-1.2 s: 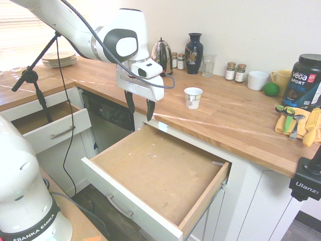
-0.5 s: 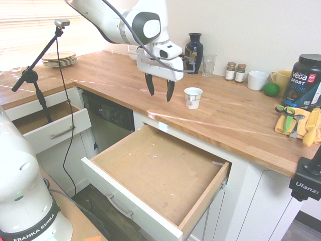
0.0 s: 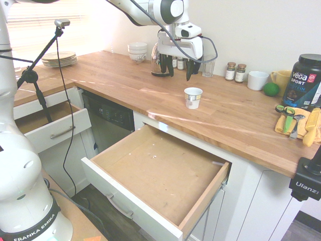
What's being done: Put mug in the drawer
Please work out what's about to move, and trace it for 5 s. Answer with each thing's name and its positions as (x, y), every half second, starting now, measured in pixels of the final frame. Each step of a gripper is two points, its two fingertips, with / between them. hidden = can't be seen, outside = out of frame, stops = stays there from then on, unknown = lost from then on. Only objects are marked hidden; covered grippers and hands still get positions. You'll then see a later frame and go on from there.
white patterned mug: (193, 98) (193, 98) (193, 98) (193, 98) (193, 98) (193, 98) (193, 98) (194, 98) (193, 95) (187, 92) (178, 98)
gripper: (188, 79)/(174, 75) (194, 84)/(180, 80) (194, 93)/(180, 89) (194, 103)/(181, 98) (194, 104)/(182, 99) (193, 103)/(184, 100) (190, 102)/(186, 101) (189, 101)/(189, 100) (188, 95)/(188, 95) (182, 89)/(182, 89) (173, 95)/(172, 95)

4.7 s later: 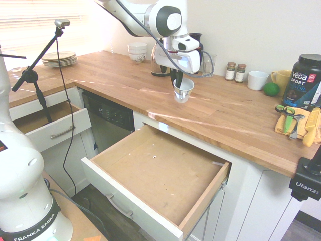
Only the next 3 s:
white patterned mug: (183, 90) (174, 104) (166, 128) (160, 152) (161, 172) (164, 179) (163, 179)
gripper: (178, 89)/(178, 89) (169, 102)/(169, 102) (160, 125)/(160, 125) (154, 150)/(154, 150) (154, 167)/(154, 167) (157, 174)/(157, 174) (156, 174)/(156, 174)

